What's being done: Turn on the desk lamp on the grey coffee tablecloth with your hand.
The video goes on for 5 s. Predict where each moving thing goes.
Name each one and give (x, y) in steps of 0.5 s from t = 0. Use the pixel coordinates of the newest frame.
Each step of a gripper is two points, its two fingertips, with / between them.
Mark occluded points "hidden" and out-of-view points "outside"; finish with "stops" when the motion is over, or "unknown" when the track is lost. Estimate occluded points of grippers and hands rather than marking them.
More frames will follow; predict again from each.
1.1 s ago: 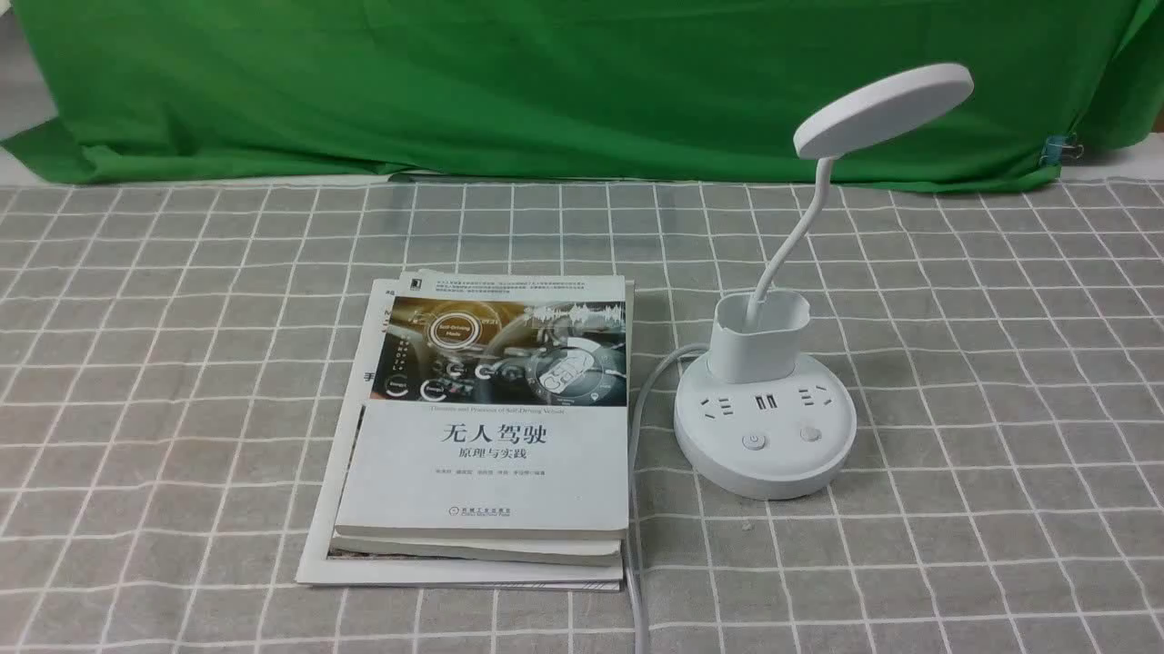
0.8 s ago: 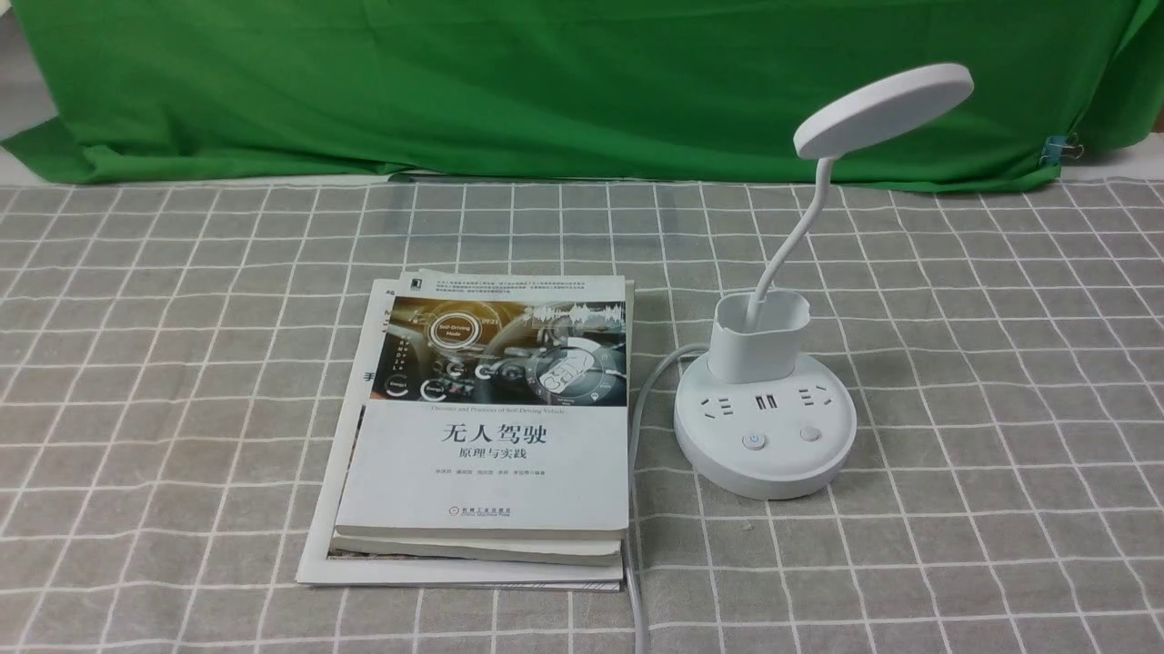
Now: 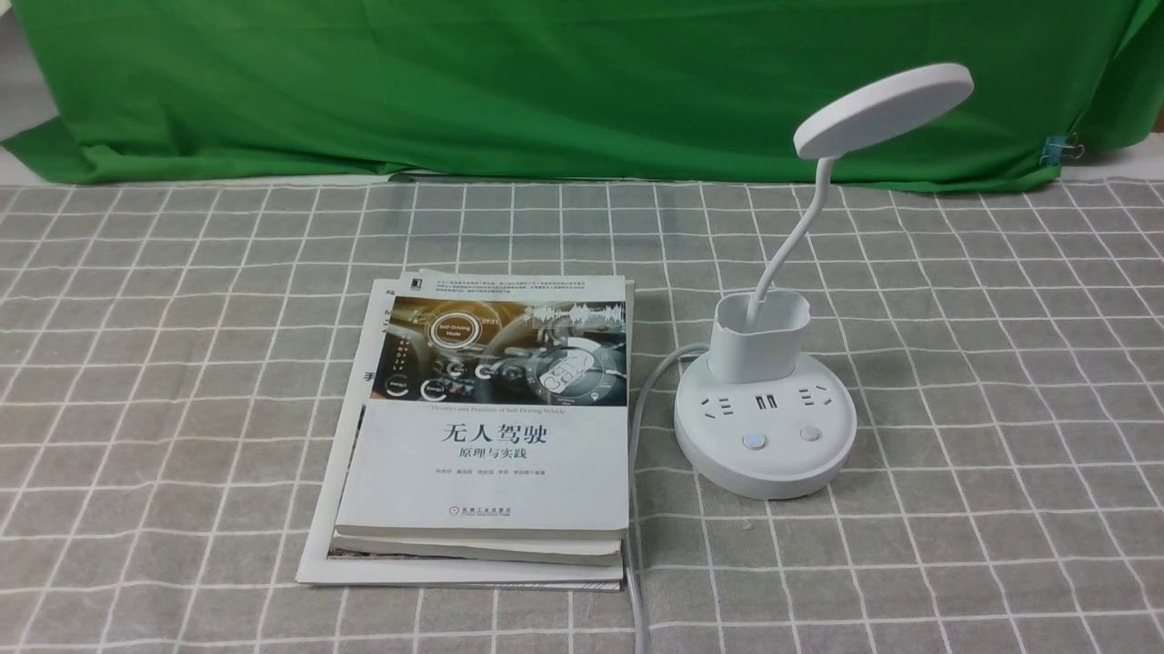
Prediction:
robot's right gripper: outside outside outside (950, 448)/(954, 447) (840, 419)/(843, 418) (823, 408)/(827, 407) (819, 407)/(823, 406) (809, 413)/(812, 412) (817, 385)/(821, 383) (811, 424)/(815, 423) (812, 401)/(816, 400)

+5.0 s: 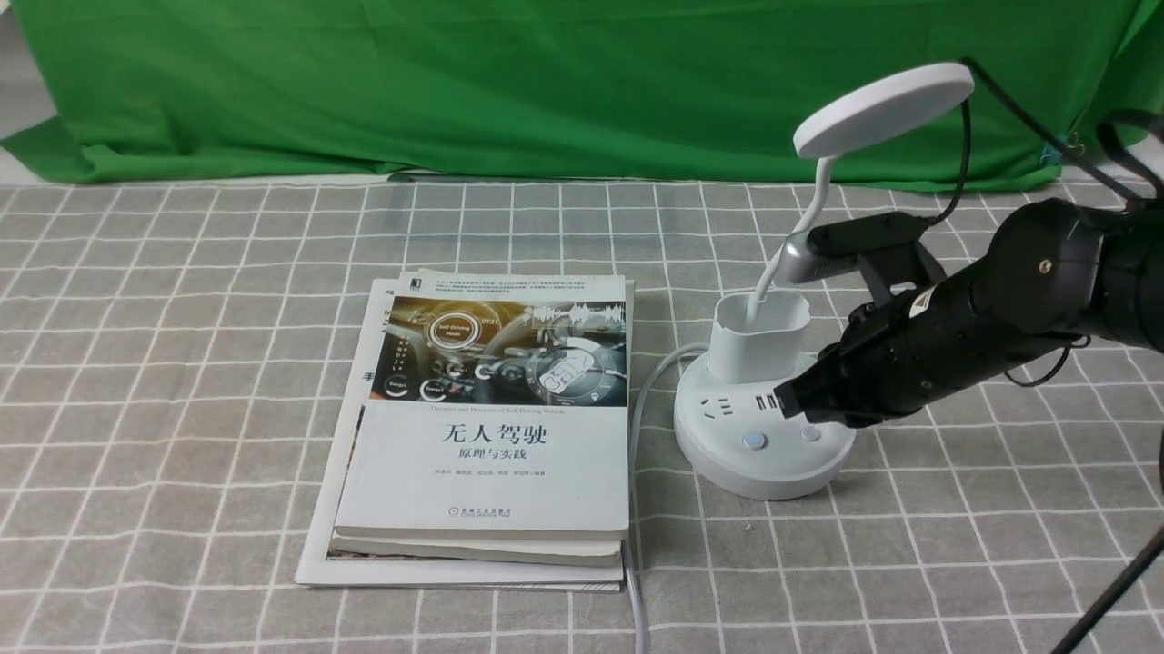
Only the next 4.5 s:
robot's right gripper: (811, 405)/(815, 404) (807, 410)/(811, 409) (872, 426)/(876, 425) (1014, 549)/(1021, 546) (1054, 545)/(1063, 541) outside outside outside stops

